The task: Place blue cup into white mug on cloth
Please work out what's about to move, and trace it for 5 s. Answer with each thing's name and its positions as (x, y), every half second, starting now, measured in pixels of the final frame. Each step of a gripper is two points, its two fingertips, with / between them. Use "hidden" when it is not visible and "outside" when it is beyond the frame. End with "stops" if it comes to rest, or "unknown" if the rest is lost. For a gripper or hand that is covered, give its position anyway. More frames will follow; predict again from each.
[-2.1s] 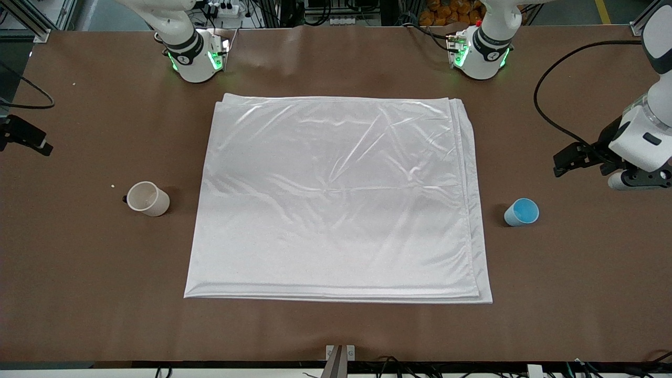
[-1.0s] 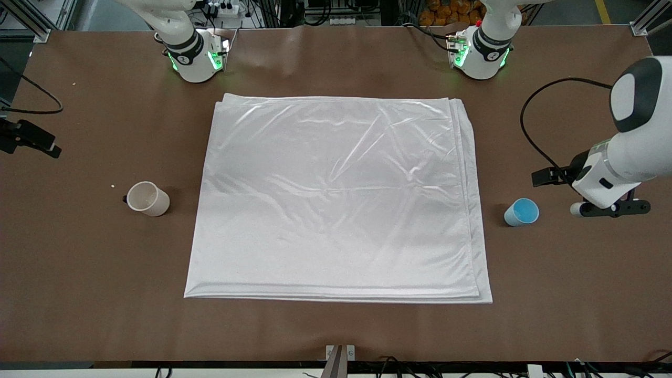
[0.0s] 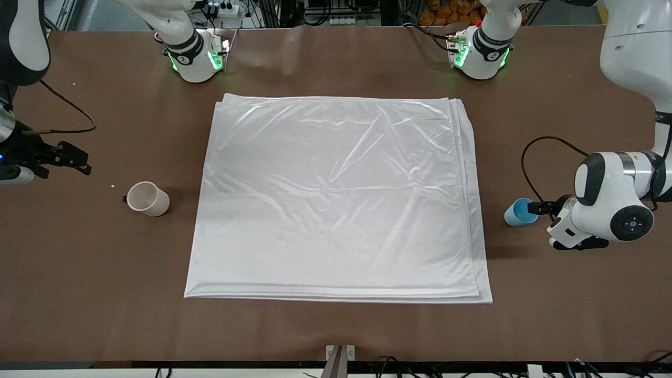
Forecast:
white mug: (148, 198) (148, 198) (148, 198) (148, 198) (148, 198) (148, 198) (148, 198) (148, 198) (144, 201) (163, 201) (200, 200)
blue cup: (522, 212) (522, 212) (520, 213) (511, 218) (495, 214) (461, 208) (459, 207) (459, 210) (461, 211) (457, 210) (449, 208)
robot's left gripper: (533, 206)/(565, 203) (529, 212)/(558, 210) (523, 213)/(530, 212) (524, 218)/(526, 218) (507, 214)/(508, 214) (467, 207)/(469, 206) (465, 206)/(466, 206) (465, 209)/(466, 208) (467, 210)/(469, 209) (465, 211)/(467, 210) (457, 208)/(458, 208)
robot's right gripper: (49, 174)/(88, 171) (61, 184)/(97, 169) (77, 201)/(104, 177) (92, 210)/(107, 182) (98, 216)/(107, 188) (115, 218)/(119, 191) (125, 214)/(128, 189) (130, 209)/(131, 196) (125, 209)/(126, 204) (135, 210)/(136, 204) (169, 211)/(170, 205)

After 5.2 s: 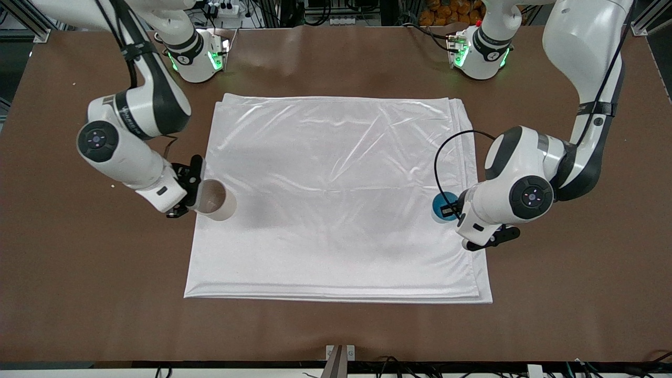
white mug: (214, 200) (276, 186) (303, 188) (321, 189) (323, 190) (323, 189) (322, 189) (322, 189) (322, 189) (324, 188) (330, 186)
blue cup: (445, 207) (438, 205) (424, 201) (408, 195) (393, 188) (369, 177) hidden hidden hidden (321, 180) hidden
robot's left gripper: (452, 207)/(454, 206) (445, 204)/(447, 204) (434, 201)/(436, 200) (414, 194)/(416, 193) (403, 189)/(405, 188) (381, 179)/(383, 179) (346, 169)/(348, 169) (331, 174)/(332, 174) (328, 181)/(330, 181) (330, 181)/(331, 181) (325, 184)/(340, 181)
robot's right gripper: (192, 206)/(193, 199) (253, 192)/(253, 186) (290, 195)/(290, 190) (300, 193)/(300, 188) (300, 200)/(300, 187) (278, 205)/(283, 178) (230, 181)/(249, 153) (180, 171)/(211, 146) (147, 173)/(185, 153) (119, 160)/(162, 148) (77, 159)/(121, 155)

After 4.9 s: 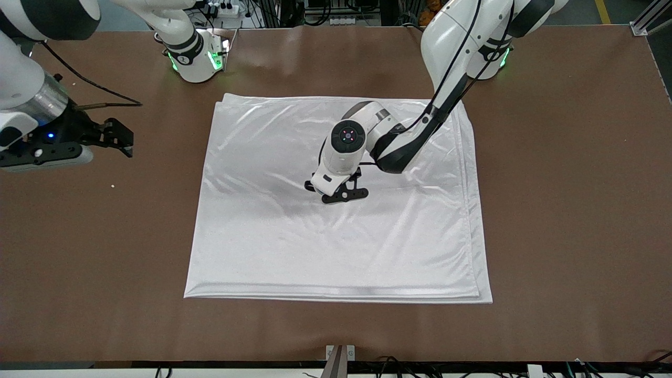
robot's left gripper: (327, 184)/(339, 182) (317, 185)/(345, 181) (321, 191)/(350, 186) (371, 223)/(400, 214) (455, 244)/(487, 237) (517, 235)/(553, 231) (516, 192)/(554, 187) (532, 164)/(571, 158) (561, 147)/(603, 141) (577, 138)/(621, 133) (581, 137)/(626, 134)
robot's right gripper: (84, 159)/(129, 153) (66, 157)/(109, 158) (67, 156)/(110, 157) (68, 156)/(111, 157) (70, 157)/(113, 158) (71, 158)/(114, 159) (71, 160)/(113, 161) (70, 161)/(112, 163) (65, 161)/(106, 163) (48, 150)/(91, 153) (36, 144)/(79, 148)

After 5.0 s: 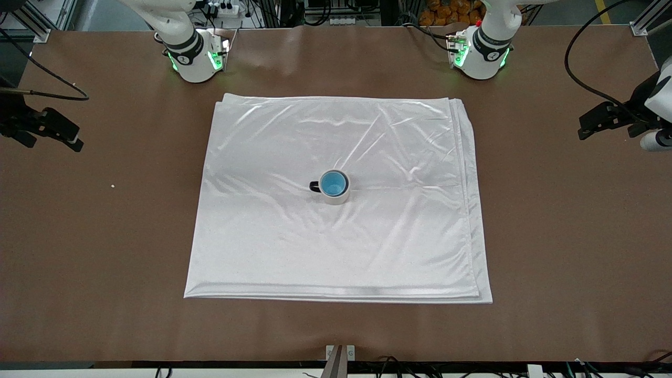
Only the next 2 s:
robot's right gripper: (36, 144)/(79, 148) (22, 141)/(65, 147) (18, 140)/(61, 146) (14, 139)/(57, 145) (18, 136)/(61, 142)

